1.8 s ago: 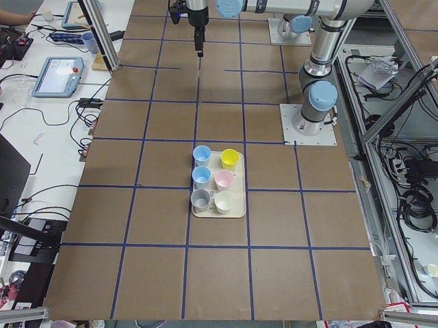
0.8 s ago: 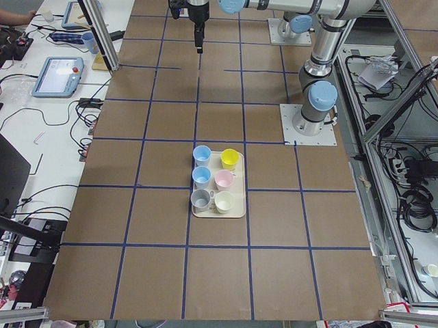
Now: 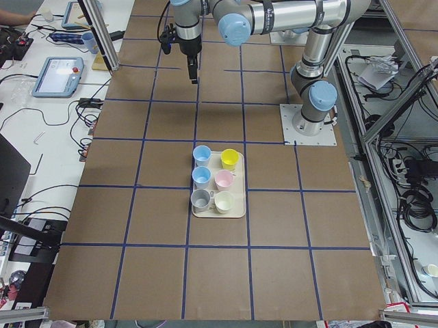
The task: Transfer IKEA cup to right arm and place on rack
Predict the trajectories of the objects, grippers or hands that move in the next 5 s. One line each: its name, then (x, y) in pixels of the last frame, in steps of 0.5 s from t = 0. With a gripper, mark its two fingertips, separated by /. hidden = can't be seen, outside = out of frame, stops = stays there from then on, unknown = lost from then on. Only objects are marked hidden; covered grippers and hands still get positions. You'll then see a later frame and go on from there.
light blue cup: (202, 156) (202, 156) (202, 156) (202, 156) (202, 156) (202, 156) (202, 156) (202, 156) (200, 147) (193, 125) (186, 103)
robot's left gripper: (195, 83)/(195, 67) (195, 109)/(195, 91) (189, 139)/(194, 120) (190, 158)/(199, 141) (191, 163)/(202, 147) (189, 169)/(200, 153) (190, 169)/(200, 154) (193, 169)/(201, 157) (198, 165)/(200, 162) (199, 157)/(200, 157) (186, 126)/(186, 125)

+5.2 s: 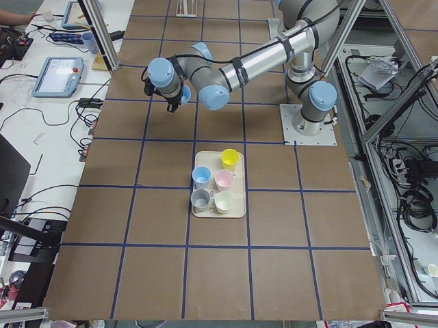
light blue cup: (183, 94) (183, 52) (183, 12) hidden hidden hidden hidden hidden hidden hidden hidden
robot's left gripper: (180, 103)/(180, 103) (180, 50)/(180, 50) (188, 21)/(188, 20) (195, 10)/(195, 9) (198, 6)/(197, 5) (198, 1)/(198, 0) outside outside stops

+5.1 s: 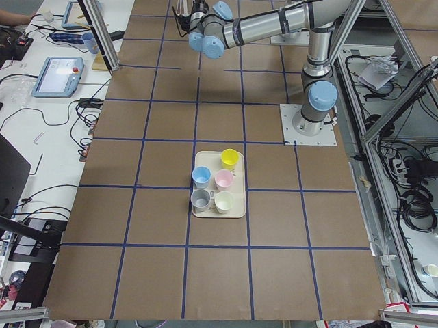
robot's left gripper: outside outside outside outside (206, 1)/outside (207, 10)/outside (205, 31)/(192, 15) (207, 59)/(197, 40) (211, 65)/(207, 51) (216, 61)/(212, 50) (211, 60)/(209, 47)

